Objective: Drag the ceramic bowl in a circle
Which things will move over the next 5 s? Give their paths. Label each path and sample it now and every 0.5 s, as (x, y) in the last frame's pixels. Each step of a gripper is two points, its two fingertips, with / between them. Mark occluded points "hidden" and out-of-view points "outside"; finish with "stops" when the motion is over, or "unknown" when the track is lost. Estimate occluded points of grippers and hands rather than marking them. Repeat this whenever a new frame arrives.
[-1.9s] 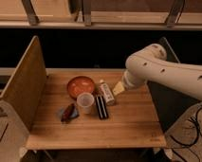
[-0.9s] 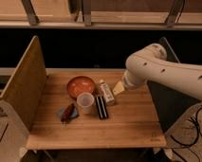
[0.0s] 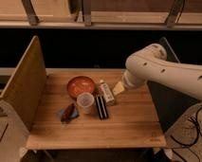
robot's right gripper: (137, 87)/(116, 96) (126, 78)/(108, 91) (113, 70)/(98, 84) (117, 66)/(101, 81) (106, 65)/(92, 80) (94, 77)/(81, 91) (93, 78)/(80, 92) (96, 79)/(84, 92) (95, 79)/(84, 91) (95, 81)/(85, 92) (92, 86)/(86, 92)

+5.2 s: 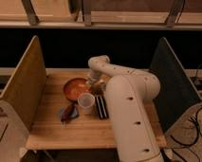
orange ceramic bowl: (78, 90) (84, 91) (93, 93) (89, 93) (86, 93) (89, 92) (96, 89) (94, 89) (93, 90) (93, 91) (92, 91)
clear plastic cup: (86, 103) (87, 105) (90, 110) stops
white labeled bottle: (107, 93) (107, 93) hidden hidden (110, 90) hidden hidden hidden hidden hidden hidden
robot's right gripper: (91, 88)/(88, 90) (97, 87)/(96, 88) (101, 86)/(100, 87) (93, 83)/(92, 84) (89, 85)/(88, 86) (103, 85)/(102, 86) (101, 80)/(101, 81) (90, 80)/(90, 80) (97, 83)/(96, 84) (101, 83)/(100, 84) (95, 81)/(92, 85)

